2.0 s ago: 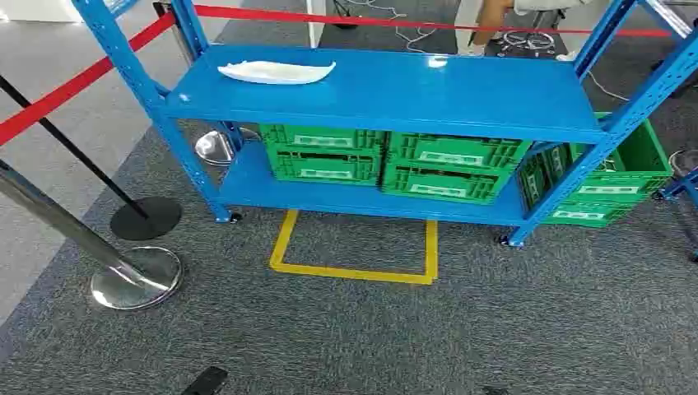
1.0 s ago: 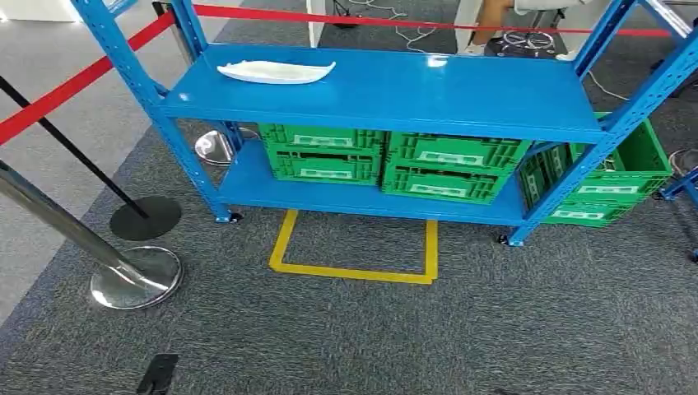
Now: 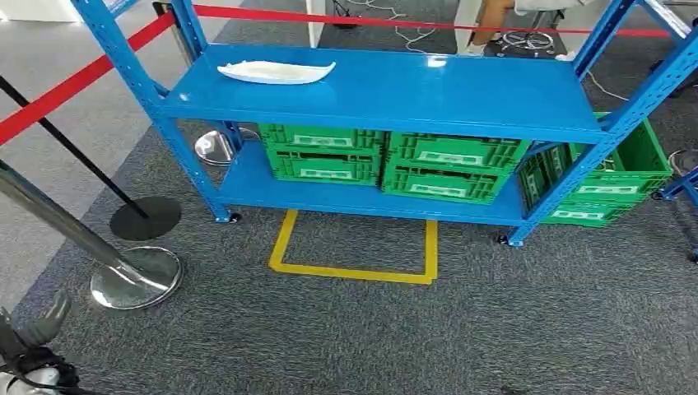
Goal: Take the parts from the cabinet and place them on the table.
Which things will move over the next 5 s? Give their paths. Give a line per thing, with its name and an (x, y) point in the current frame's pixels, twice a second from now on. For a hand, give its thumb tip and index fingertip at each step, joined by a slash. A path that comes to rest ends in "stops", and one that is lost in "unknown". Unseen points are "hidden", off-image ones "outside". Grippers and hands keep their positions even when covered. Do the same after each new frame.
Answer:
white curved plastic part: (277, 72) (277, 72) (277, 72) (277, 72) (277, 72) (278, 72) (279, 72) (278, 74) (266, 81) (254, 89) (234, 116)
left robot hand: (63, 290)/(2, 310) (107, 246)/(67, 248) (152, 201)/(131, 187) (148, 196)/(129, 179) (133, 201)/(111, 185) (122, 205)/(99, 190) (119, 207)/(95, 192) (116, 209)/(92, 195) (112, 213)/(86, 199) (108, 217)/(80, 202) (112, 218)/(87, 203)

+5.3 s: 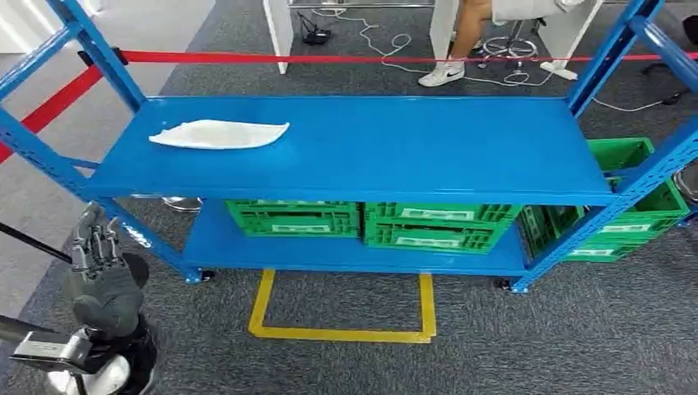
white curved plastic part: (220, 134) (226, 159) (214, 167) (218, 171) (203, 179) (197, 190) (196, 204) (196, 219) (194, 228) stops
left robot hand: (117, 218)/(94, 203) (110, 224)/(84, 208) (111, 224)/(87, 208) (102, 223)/(75, 208) (105, 222)/(77, 207) (105, 220)/(80, 206) (103, 219)/(79, 205) (102, 220)/(77, 205) (106, 224)/(86, 208) (196, 276)/(152, 212) (177, 279)/(188, 217)

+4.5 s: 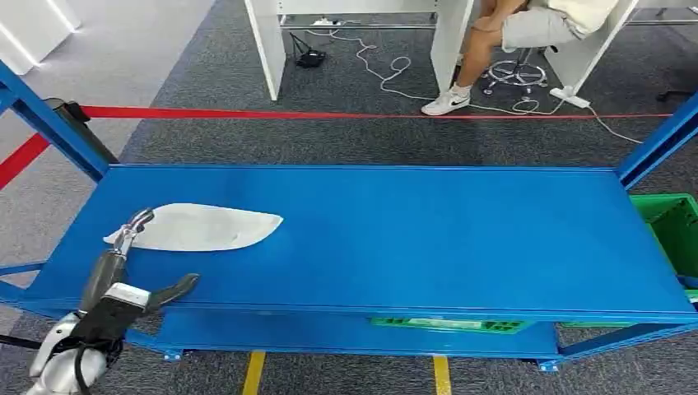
white curved plastic part: (194, 228) (194, 228) (194, 228) (194, 228) (194, 223) (205, 226) (197, 228) (173, 223) (123, 225) (66, 228) (55, 246)
left robot hand: (196, 276)/(152, 212) (177, 279)/(188, 217) (164, 271)/(195, 216) (157, 254)/(182, 210) (154, 244)/(168, 222) (164, 252)/(173, 240) (171, 260)/(165, 239) (169, 262)/(141, 228) (161, 256)/(124, 223) (150, 248)/(108, 220) (155, 251)/(111, 224)

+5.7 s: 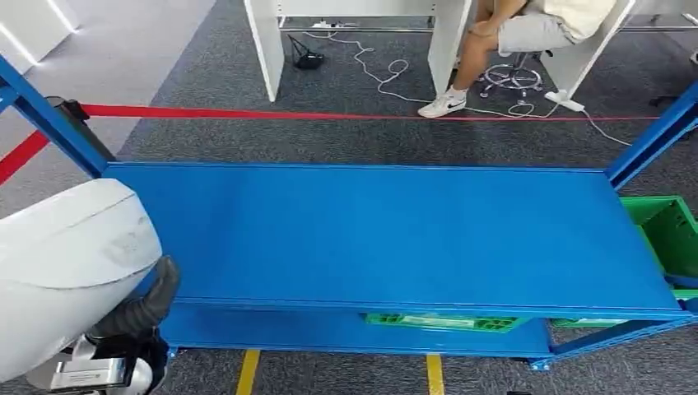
white curved plastic part: (57, 275) (43, 271) (30, 267) (19, 264) (16, 263) (10, 264) stops
left robot hand: (167, 258)/(122, 232) (149, 257)/(105, 234) (130, 257)/(88, 236) (115, 257)/(73, 238) (111, 257)/(69, 238) (102, 258)/(61, 238) stops

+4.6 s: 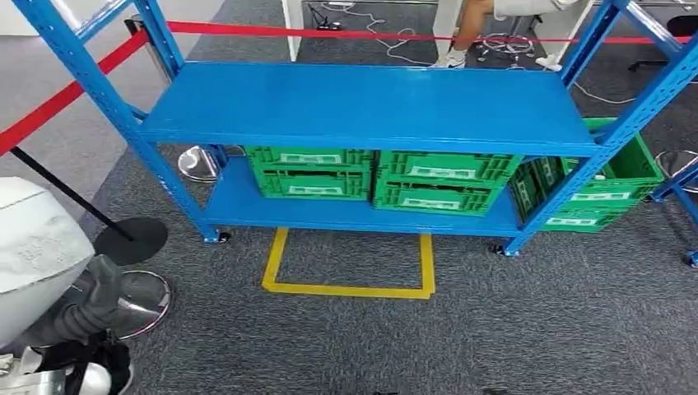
human hand: outside outside outside outside outside (126, 140)/(115, 144) (199, 123)/(188, 125) (269, 117)/(259, 119) (351, 116)/(341, 118) (430, 121)/(420, 122) (505, 134)/(495, 134)

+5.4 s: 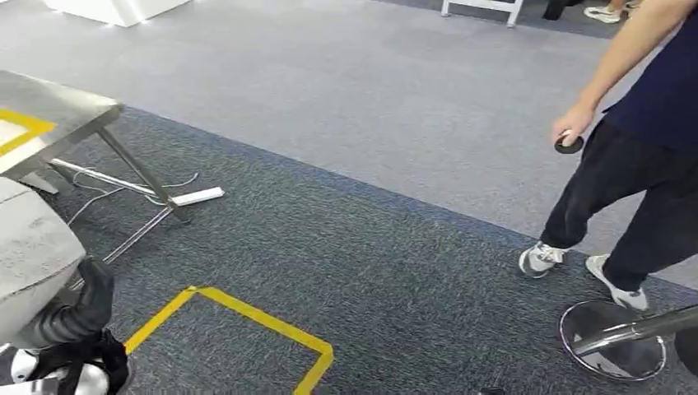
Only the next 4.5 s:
left robot hand: (88, 258)/(50, 237) (85, 263)/(47, 241) (79, 264)/(40, 242) (74, 265)/(37, 243) (78, 262)/(40, 241) stops
human hand: (565, 144)/(554, 143) (647, 171)/(637, 167) outside outside outside outside outside outside outside outside

